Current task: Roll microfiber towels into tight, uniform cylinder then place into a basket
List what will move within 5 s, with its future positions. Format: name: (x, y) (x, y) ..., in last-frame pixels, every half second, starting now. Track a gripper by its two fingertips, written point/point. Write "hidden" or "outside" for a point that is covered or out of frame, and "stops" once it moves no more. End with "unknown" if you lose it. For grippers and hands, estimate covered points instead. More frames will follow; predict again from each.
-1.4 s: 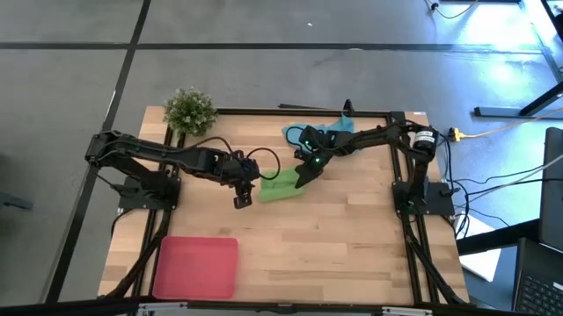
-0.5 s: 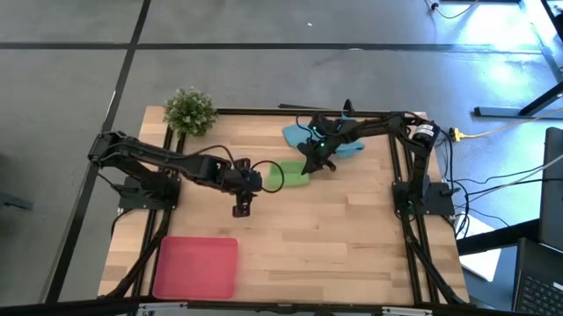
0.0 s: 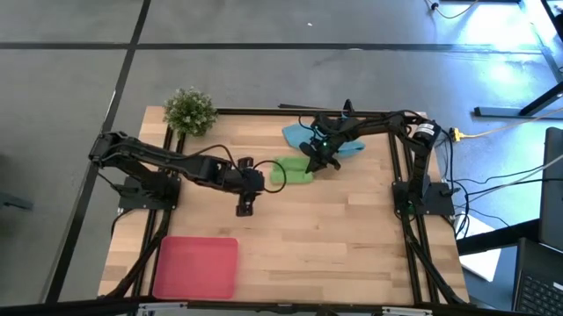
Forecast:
green microfiber towel: (291, 170) (292, 170) (292, 170) (293, 169) (293, 170) (294, 170) (294, 172) (292, 179) (292, 184) (293, 188) (293, 191)
robot's left gripper: (262, 187)/(262, 193) (280, 178)/(280, 183) (281, 169)/(281, 174) (280, 165)/(281, 169) (279, 169)/(279, 173) (278, 169)/(279, 174) (278, 170)/(278, 174) (274, 180)/(274, 184) (274, 191)/(275, 195) stops
robot's right gripper: (306, 173)/(306, 173) (306, 173)/(306, 173) (306, 173)/(306, 173) (305, 175)/(306, 176) (305, 174)/(305, 174) (303, 174)/(306, 175) (305, 155)/(308, 155) (302, 177)/(303, 174) (304, 200)/(303, 196) stops

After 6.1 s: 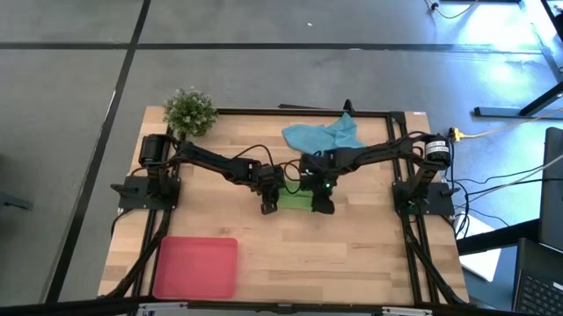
robot's left gripper: (274, 196)/(274, 201) (273, 196)/(274, 201) (273, 197)/(275, 201) (272, 207)/(275, 211) (272, 208)/(274, 212) (272, 208)/(274, 212) (272, 208)/(275, 211) (273, 208)/(275, 212) (273, 208)/(276, 212) (274, 209)/(276, 213) (271, 206)/(273, 210)
robot's right gripper: (313, 212)/(312, 208) (321, 198)/(320, 193) (328, 195)/(326, 189) (329, 197)/(326, 191) (324, 200)/(321, 194) (320, 212)/(314, 202) (307, 219)/(301, 211) (306, 214)/(301, 205) (303, 204)/(302, 202) (307, 212)/(307, 212) (308, 208)/(308, 207)

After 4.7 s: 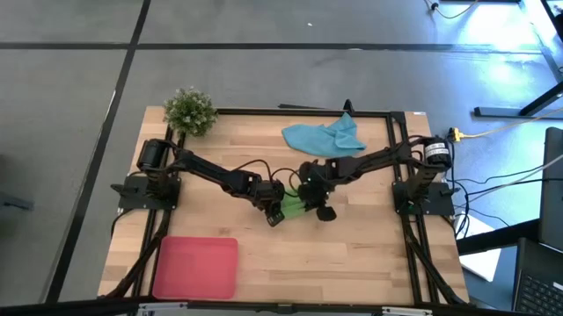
robot's left gripper: (274, 211)/(276, 214) (266, 202)/(268, 207) (265, 206)/(267, 211) (265, 208)/(267, 213) (275, 206)/(276, 210) (280, 191)/(282, 196) (281, 190)/(282, 195) stops
robot's right gripper: (306, 212)/(306, 211) (309, 207)/(309, 207) (310, 206)/(310, 206) (310, 204)/(310, 203) (310, 198)/(310, 197) (309, 198)/(310, 196) (307, 189)/(310, 189) (307, 171)/(309, 170) (321, 168)/(322, 163) (323, 209)/(321, 203) (324, 224)/(320, 218)

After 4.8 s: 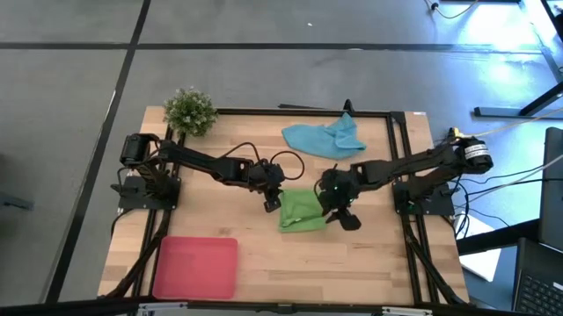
green microfiber towel: (303, 210) (302, 210) (300, 208) (300, 207) (299, 207) (298, 206) (297, 207) (297, 204) (298, 201) (299, 197) (302, 195)
robot's left gripper: (281, 187)/(283, 191) (281, 187)/(282, 192) (280, 187)/(282, 192) (280, 204)/(279, 209) (278, 216)/(277, 221) (277, 216)/(276, 222) (278, 216)/(277, 222) (278, 216)/(277, 221) (278, 216)/(277, 221) (279, 211)/(278, 217) (284, 206)/(283, 211)
robot's right gripper: (326, 223)/(323, 217) (322, 223)/(319, 217) (319, 215)/(317, 208) (324, 226)/(320, 219) (322, 226)/(319, 217) (321, 225)/(317, 216) (319, 222)/(319, 222) (316, 216)/(316, 215) (315, 208)/(315, 208) (315, 200)/(315, 200) (315, 199)/(315, 199)

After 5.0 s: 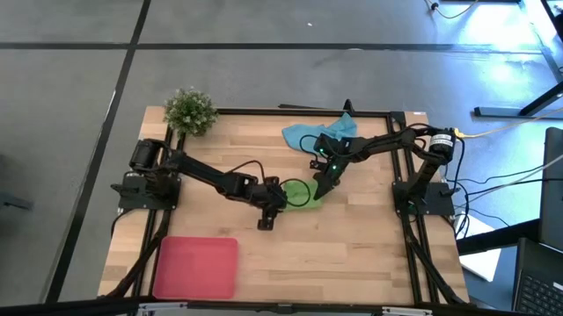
green microfiber towel: (302, 195) (304, 189) (305, 199) (304, 206) (306, 205) (310, 204) (308, 204) (306, 205) (308, 203) stops
robot's left gripper: (284, 206)/(283, 211) (287, 193)/(287, 198) (289, 190)/(288, 196) (288, 209)/(286, 214) (287, 211)/(285, 216) (294, 202)/(293, 207) (296, 196)/(295, 201) (292, 210)/(290, 215) (290, 213)/(288, 218) (290, 210)/(289, 215) (291, 203)/(290, 208)
robot's right gripper: (315, 199)/(315, 199) (314, 199)/(314, 198) (317, 213)/(317, 212) (317, 219)/(317, 218) (317, 218)/(317, 218) (317, 218)/(317, 218) (317, 219)/(317, 218) (317, 218)/(317, 218) (315, 209)/(315, 209) (319, 205)/(320, 204) (320, 203)/(320, 203)

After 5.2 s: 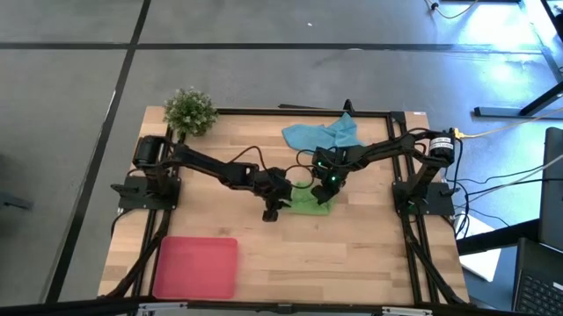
robot's left gripper: (292, 203)/(291, 208) (289, 206)/(289, 211) (288, 208)/(288, 213) (290, 204)/(290, 204) (295, 193)/(295, 193) (298, 198)/(298, 198) (296, 199)/(296, 199) (293, 199)/(293, 199) stops
robot's right gripper: (320, 203)/(320, 203) (320, 203)/(320, 203) (319, 203)/(320, 203) (320, 203)/(320, 203) (320, 203)/(320, 203) (319, 203)/(320, 203) (317, 204)/(320, 202) (320, 193)/(323, 190) (311, 198)/(312, 193) (320, 212)/(319, 207) (322, 207)/(322, 201)

